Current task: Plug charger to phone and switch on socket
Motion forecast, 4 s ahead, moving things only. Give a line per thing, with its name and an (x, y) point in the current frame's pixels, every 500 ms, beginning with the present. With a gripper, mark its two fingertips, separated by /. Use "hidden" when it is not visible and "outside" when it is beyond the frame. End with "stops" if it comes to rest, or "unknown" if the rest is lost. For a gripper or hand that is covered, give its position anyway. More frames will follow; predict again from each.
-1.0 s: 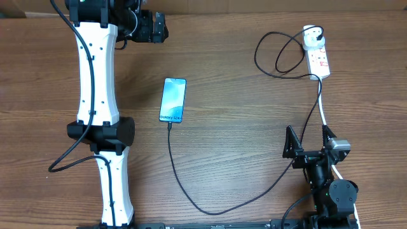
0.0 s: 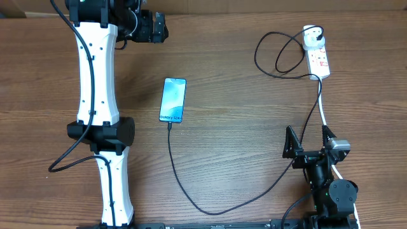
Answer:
robot's left gripper: (132, 35)/(165, 34) (109, 22)/(149, 24) (99, 71)/(140, 78) (107, 121)/(145, 126) (110, 127)/(147, 133) (116, 131)/(150, 137) stops

